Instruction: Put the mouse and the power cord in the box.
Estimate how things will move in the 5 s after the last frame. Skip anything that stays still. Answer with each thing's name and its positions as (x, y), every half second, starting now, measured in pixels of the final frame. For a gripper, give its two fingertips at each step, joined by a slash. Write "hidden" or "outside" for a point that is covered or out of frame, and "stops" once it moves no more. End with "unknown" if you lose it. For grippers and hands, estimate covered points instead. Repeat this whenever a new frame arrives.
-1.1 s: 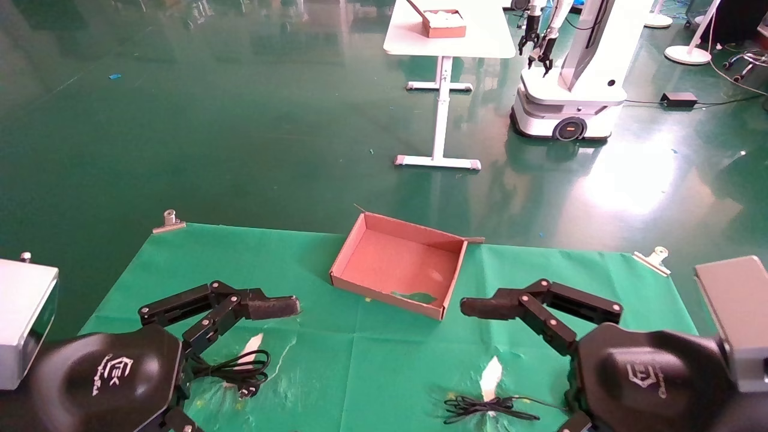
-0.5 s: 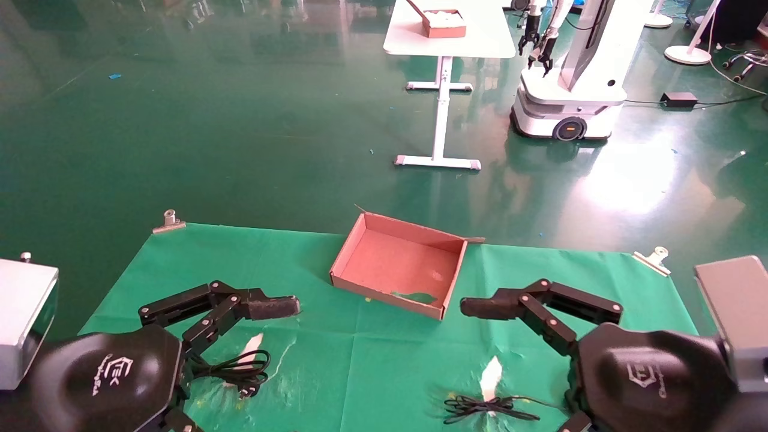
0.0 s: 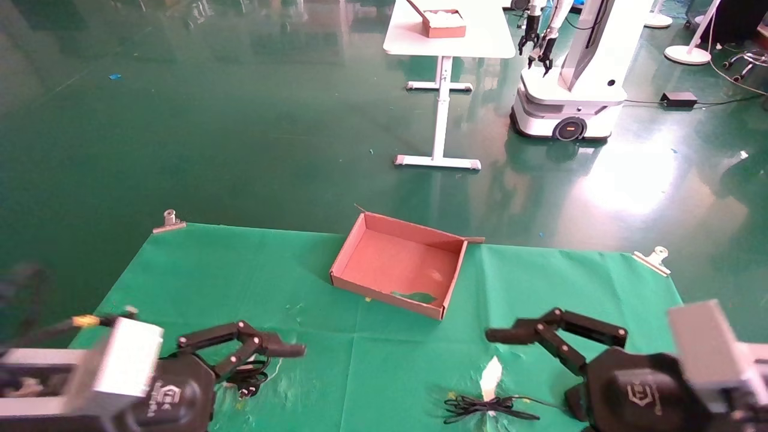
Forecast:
black wired mouse: (593, 403) (593, 403) (593, 403) (593, 403) (593, 403) (593, 403) (572, 374) (547, 337) (515, 309) (473, 297) (431, 285)
black coiled power cord: (228, 372) (228, 372) (228, 372) (228, 372) (228, 372) (228, 372) (245, 340) (267, 300) (287, 267) (304, 243) (322, 219)
robot's left gripper: outside/(299, 362) (239, 415)/(255, 358) (213, 389)/(226, 341) (204, 386)/(216, 339) (203, 385)/(215, 341) (208, 379)/(216, 348) (212, 370)/(216, 357) (234, 354)/(234, 347) (307, 216)/(304, 210) (310, 172)/(308, 167) (319, 220)/(317, 215)
robot's right gripper: (494, 422)/(498, 337) (512, 406)/(508, 347) (496, 402)/(488, 350) (499, 414)/(490, 363) (500, 419)/(492, 370) (495, 412)/(489, 376) (491, 400)/(488, 386) (500, 346)/(500, 341) (467, 225)/(467, 220) (412, 236)/(412, 232) (414, 230)/(416, 224)

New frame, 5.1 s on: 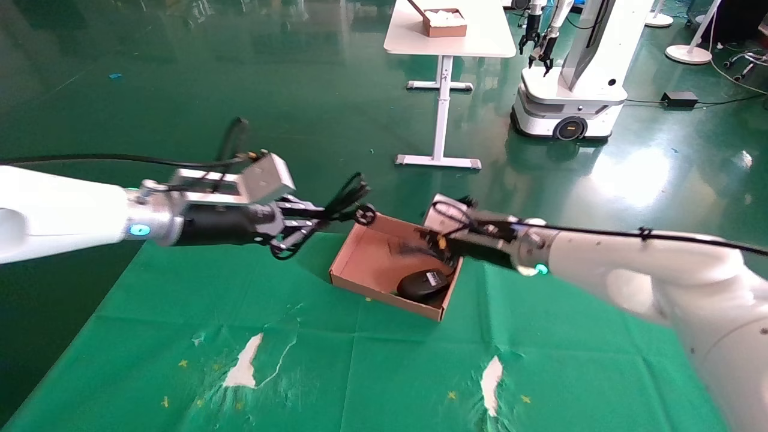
black coiled power cord: (325, 215) (390, 255) (410, 280) (404, 286) stops
robot's left gripper: (327, 226)/(326, 220) (380, 243)/(381, 237) (394, 264)/(396, 257) (398, 282)/(398, 264) (391, 305)/(383, 264) (365, 329)/(349, 267) (315, 387)/(306, 298) outside/(286, 327) outside/(287, 324) stops
robot's right gripper: (425, 218)/(427, 211) (507, 143)/(515, 120) (534, 137)/(551, 93) (515, 150)/(540, 100) (495, 170)/(525, 119) (479, 214)/(508, 158) (468, 318)/(485, 241) outside/(473, 325) (469, 419)/(474, 313) (468, 412)/(475, 308) (468, 410)/(475, 307)

